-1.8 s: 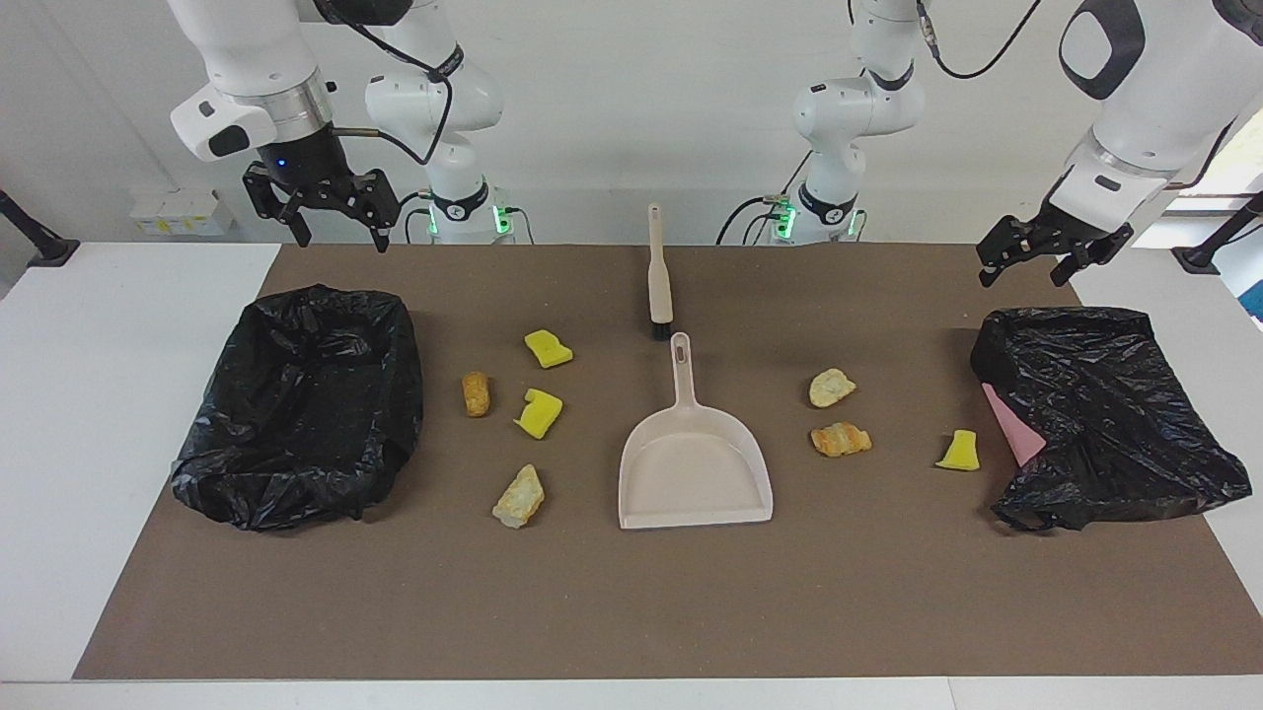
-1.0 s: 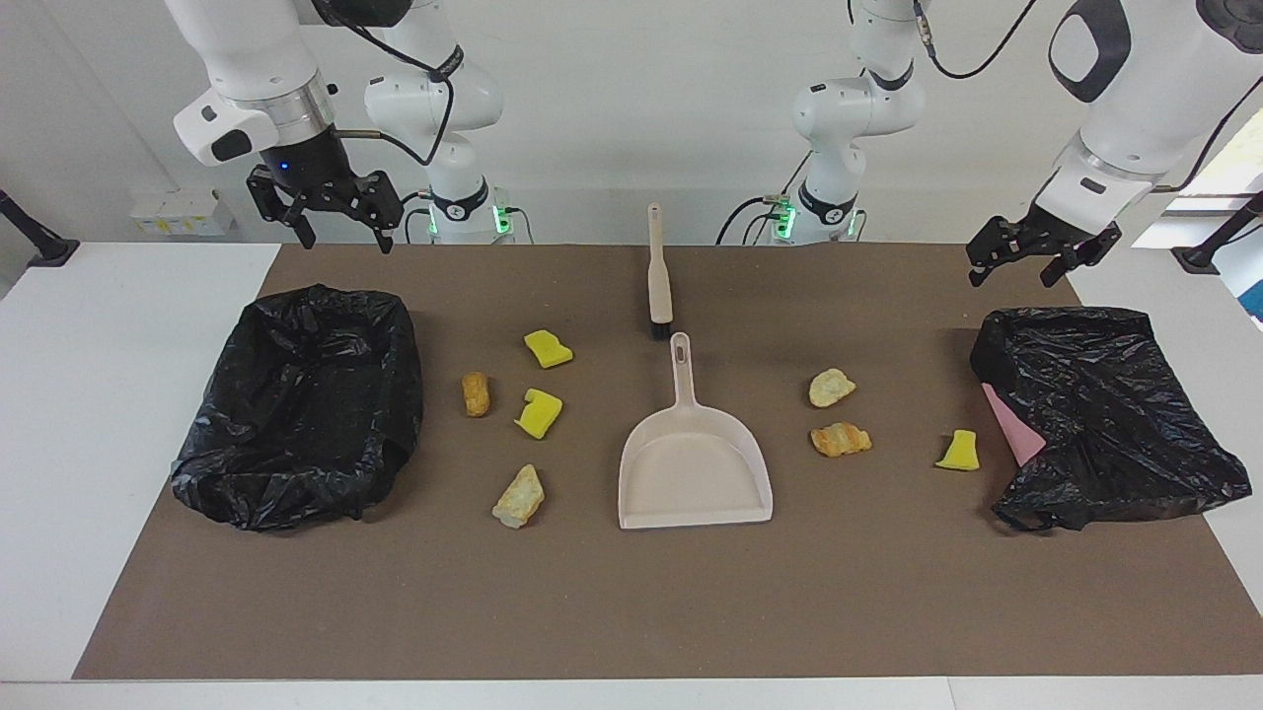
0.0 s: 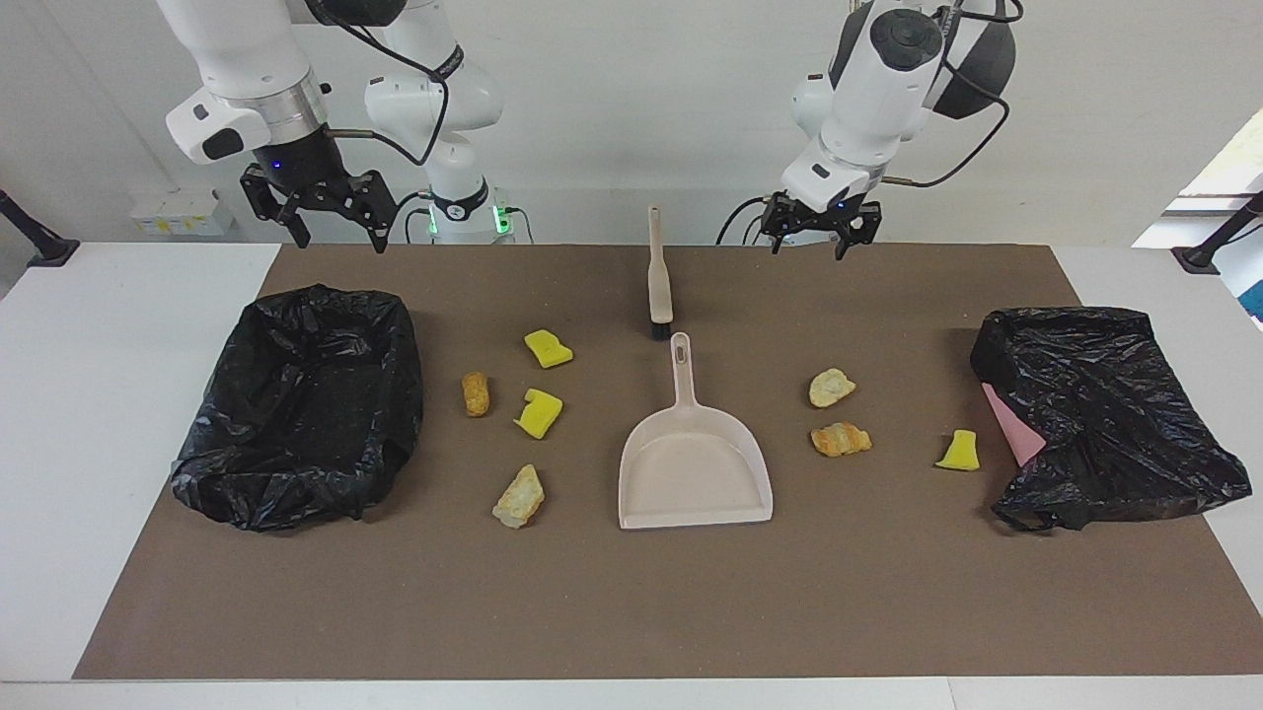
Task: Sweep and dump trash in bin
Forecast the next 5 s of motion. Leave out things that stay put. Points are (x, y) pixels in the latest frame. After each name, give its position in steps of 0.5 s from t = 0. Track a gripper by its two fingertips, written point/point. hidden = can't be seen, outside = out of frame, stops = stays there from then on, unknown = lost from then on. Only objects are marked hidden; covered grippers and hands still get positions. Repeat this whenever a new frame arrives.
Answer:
beige hand brush: (659, 278) (659, 278) (659, 278) hidden hidden hidden hidden hidden (730, 298) (802, 330) (880, 359)
robot's left gripper: (774, 249)/(833, 255) (698, 240)/(751, 245) (648, 239)/(696, 243) (631, 239)/(676, 244) (632, 249)/(667, 251) (649, 252)/(661, 252) (653, 250)/(665, 250) (674, 256)/(686, 255) (707, 269)/(720, 268) (768, 291)/(780, 290) (843, 317)/(857, 315)
robot's right gripper: (308, 243)/(379, 248) (322, 250)/(394, 253) (438, 299)/(507, 300) (562, 340)/(625, 340) (634, 363)/(691, 360) (660, 374)/(707, 371) (671, 375)/(704, 372) (676, 376)/(694, 375) (673, 376)/(690, 375) (647, 380)/(663, 373) (602, 399)/(612, 386)

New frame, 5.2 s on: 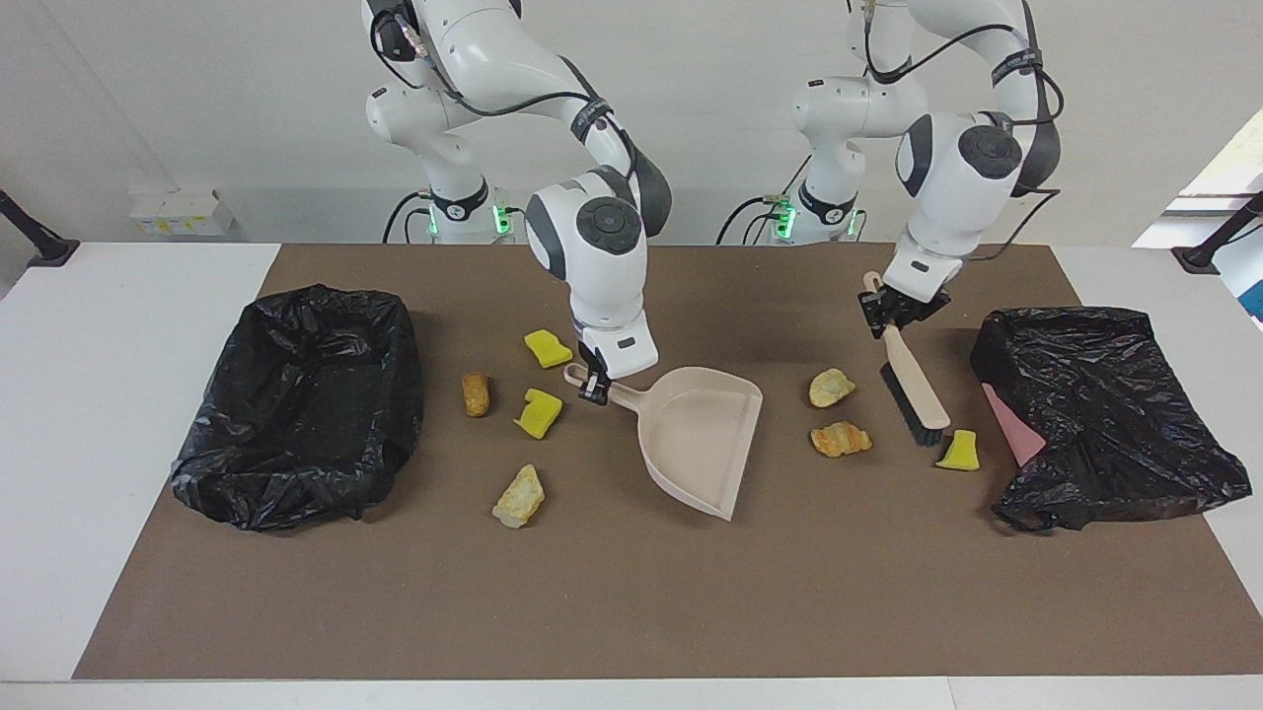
beige dustpan: (691, 432) (687, 416) (679, 407) (675, 397) (675, 385) (675, 379) (677, 377) (677, 377) (671, 379) (663, 374) (661, 371)
beige hand brush: (906, 369) (981, 404) (977, 414) (913, 405) (828, 388) (750, 367) (734, 361) (779, 368) (806, 367) (776, 362) (727, 360)
pale round bread piece: (831, 387) (831, 387) (831, 387) (831, 387) (785, 375) (725, 353) (694, 344) (696, 357) (687, 357) stops
striped croissant piece: (841, 440) (841, 440) (841, 440) (841, 440) (770, 426) (705, 410) (684, 404) (691, 411) (686, 412) (681, 408) (679, 404)
yellow sponge wedge: (959, 452) (959, 452) (969, 452) (905, 444) (816, 422) (736, 394) (714, 387) (748, 395) (769, 391) (746, 391) (716, 391)
robot's left gripper: (874, 334)/(888, 332) (955, 374)/(970, 373) (954, 381)/(969, 380) (897, 374)/(911, 374) (816, 356)/(830, 357) (728, 330)/(740, 332) (708, 321)/(721, 324) (766, 339)/(778, 339) (789, 335)/(802, 335) (760, 331)/(773, 331) (694, 328)/(706, 329)
robot's right gripper: (600, 401)/(607, 386) (603, 395)/(608, 379) (597, 395)/(599, 379) (595, 389)/(596, 374) (596, 372)/(596, 357) (596, 369)/(596, 354) (596, 369)/(596, 354) (600, 376)/(599, 361) (585, 384)/(584, 369) stops

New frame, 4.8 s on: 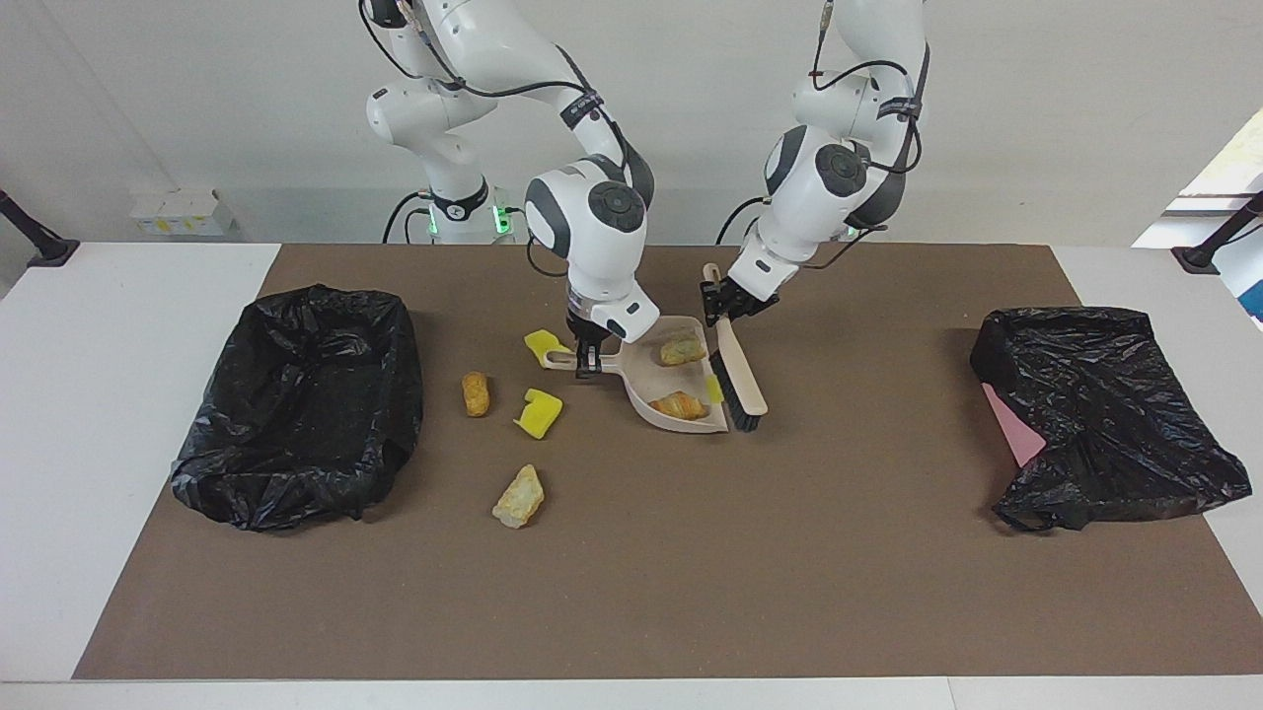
beige dustpan: (661, 371) (661, 371) (661, 371) (628, 371) (600, 367) (461, 349) (343, 333) (286, 338) (267, 364) (262, 379) (253, 372)
beige hand brush: (734, 357) (717, 365) (735, 364) (757, 350) (749, 338) (714, 313) (695, 300) stops
pale round bread piece: (681, 351) (681, 349) (681, 349) (649, 348) (625, 342) (491, 321) (376, 301) (321, 305) (313, 336) (318, 364) (328, 392)
striped croissant piece: (679, 404) (679, 404) (679, 404) (647, 404) (618, 403) (472, 382) (353, 362) (289, 364) (259, 389) (255, 407) (262, 411)
yellow sponge wedge: (716, 391) hidden (705, 394) (674, 391) (647, 387) (498, 360) (379, 329) (323, 326) (301, 363) (299, 392) (307, 411)
robot's left gripper: (709, 324)/(721, 324) (680, 335)/(691, 335) (694, 334)/(706, 333) (738, 317)/(751, 317) (705, 289)/(718, 289) (677, 268)/(690, 268) (678, 273)/(691, 272) (679, 287)/(722, 284) (724, 332)/(773, 329) (792, 361)/(844, 357) (881, 348)/(938, 350)
robot's right gripper: (583, 376)/(581, 361) (582, 376)/(581, 361) (582, 375)/(581, 361) (558, 377)/(557, 362) (474, 378)/(475, 362) (358, 374)/(361, 357) (226, 349)/(230, 334) (155, 342)/(159, 327) (157, 331)/(169, 316) (170, 312)/(189, 299) (169, 284)/(190, 273)

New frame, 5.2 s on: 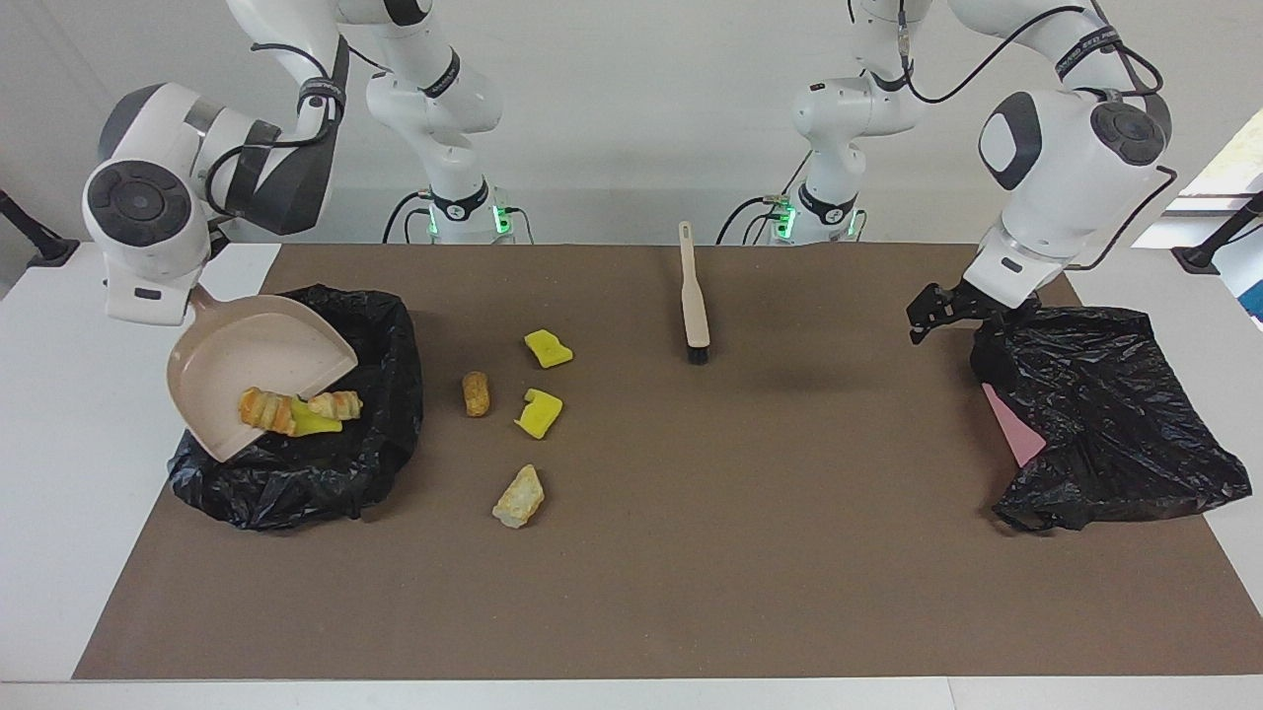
beige dustpan: (249, 365) (245, 355) (237, 323) (307, 350) (471, 412) (617, 459) (698, 478) (717, 479) stops
pale round bread piece: (334, 404) (289, 449) stops
striped croissant piece: (266, 410) (352, 430) (353, 432) (353, 432) hidden (353, 432) stops
yellow sponge wedge: (312, 418) (322, 416) (337, 403) stops
robot's left gripper: (915, 340)/(974, 342) (941, 317)/(1003, 317) (960, 290)/(1025, 290) (958, 290)/(1023, 290) (951, 290)/(1015, 290) (954, 290)/(1019, 290) (955, 291)/(1020, 290) (956, 291)/(1021, 290) (956, 290)/(1021, 290) (953, 308)/(1018, 309) (875, 362)/(941, 368)
robot's right gripper: (167, 280)/(189, 269) (154, 267)/(177, 256) (135, 226)/(158, 214) (268, 269)/(291, 261) (454, 329)/(476, 325) (598, 371)/(617, 371) (690, 390)/(708, 389) (705, 394)/(723, 393) (700, 383)/(736, 382) (662, 300)/(718, 297) (664, 245)/(712, 242)

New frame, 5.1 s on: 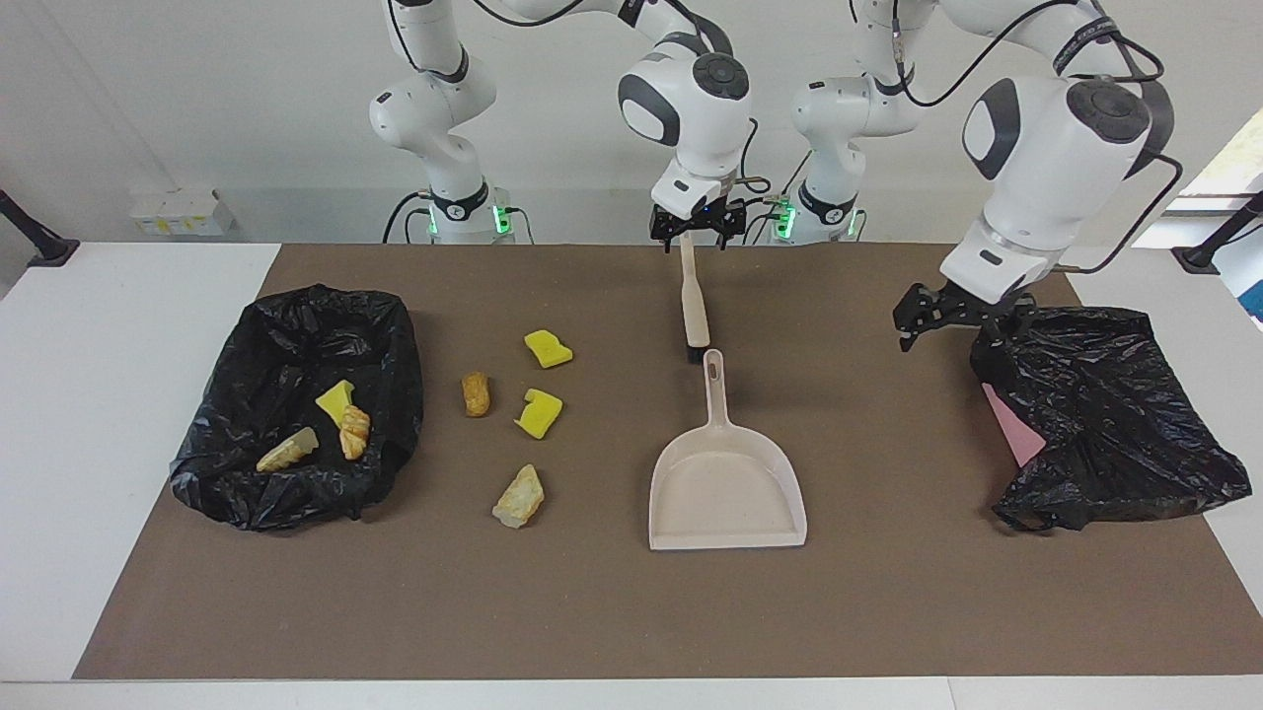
beige dustpan: (724, 477) (724, 477) (724, 477) (724, 477) (726, 483) (753, 478) (763, 458) (757, 433) (736, 406) (705, 394) (702, 394)
beige hand brush: (695, 300) (695, 300) (695, 300) (691, 296) (638, 279) (540, 297) (475, 323) (455, 348) (499, 377) (574, 388) (624, 373)
golden brown nugget: (476, 392) (476, 392) (476, 392) (476, 392) (476, 392) (476, 392) (476, 392) (481, 397) (517, 415) (590, 432) (637, 432)
yellow sponge piece with dark backing: (539, 412) (539, 412) (539, 412) (539, 412) (539, 412) (539, 412) (539, 412) (539, 412) (557, 415) (616, 418) (663, 416)
robot's left gripper: (859, 367)/(924, 374) (764, 395)/(825, 406) (707, 399)/(762, 406) (695, 396)/(740, 402) (714, 404)/(732, 406) (757, 397)/(776, 401) (813, 379)/(829, 391) (832, 377)/(842, 393) (808, 361)/(815, 376) (773, 359)/(779, 373) (770, 361)/(777, 375)
robot's right gripper: (660, 246)/(708, 243) (664, 251)/(709, 249) (669, 253)/(702, 252) (682, 251)/(694, 250) (646, 230)/(659, 232) (553, 241)/(567, 245) (480, 270)/(494, 275) (474, 295)/(488, 300) (514, 323)/(527, 326) (593, 330)/(606, 333) (639, 307)/(653, 308)

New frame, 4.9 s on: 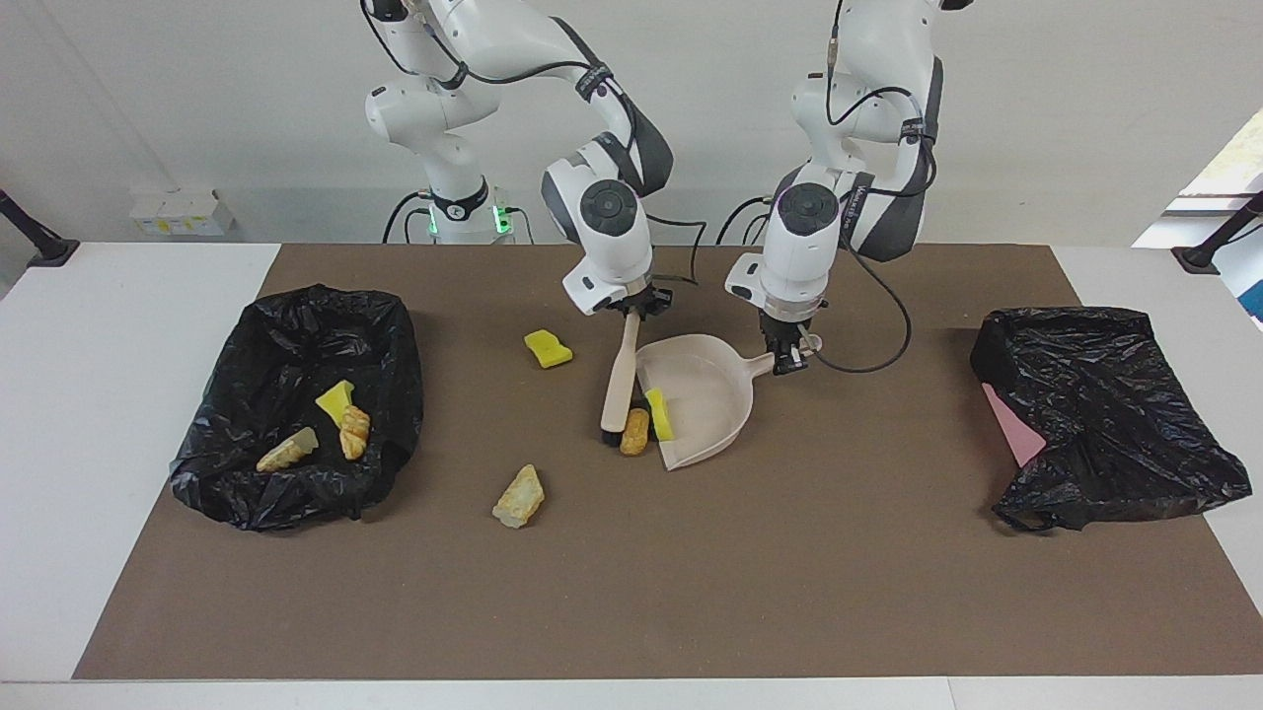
beige dustpan: (703, 394) (699, 394) (697, 394) (695, 393) (693, 391) (691, 391) (692, 389) (696, 387) (696, 377) (688, 370) (685, 369)
beige hand brush: (622, 375) (629, 367) (597, 390) (525, 456) (508, 481) (609, 423) (613, 370) (596, 353) (528, 317) stops
golden brown nugget: (634, 432) (647, 432) (632, 432) (631, 432) (631, 432) (665, 402) (699, 382) (704, 379) (705, 373) (696, 365) (693, 363)
yellow sponge piece with dark backing: (655, 414) (684, 420) (683, 418) (682, 415) (680, 413) (696, 405) (722, 395) (726, 394) (723, 389) (714, 380) (710, 379)
pale bread chunk: (519, 497) (519, 497) (519, 497) (519, 497) (533, 487) (632, 429) (663, 399) (667, 395) (666, 383) (658, 376) (655, 375)
robot's right gripper: (629, 314)/(642, 316) (619, 304)/(634, 304) (540, 358)/(556, 356) (452, 422)/(468, 419) (500, 408)/(516, 405) (596, 354)/(611, 353) (614, 305)/(629, 305) (564, 249)/(579, 253) (538, 255)/(552, 259) (524, 263)/(537, 266) (588, 269)/(600, 272)

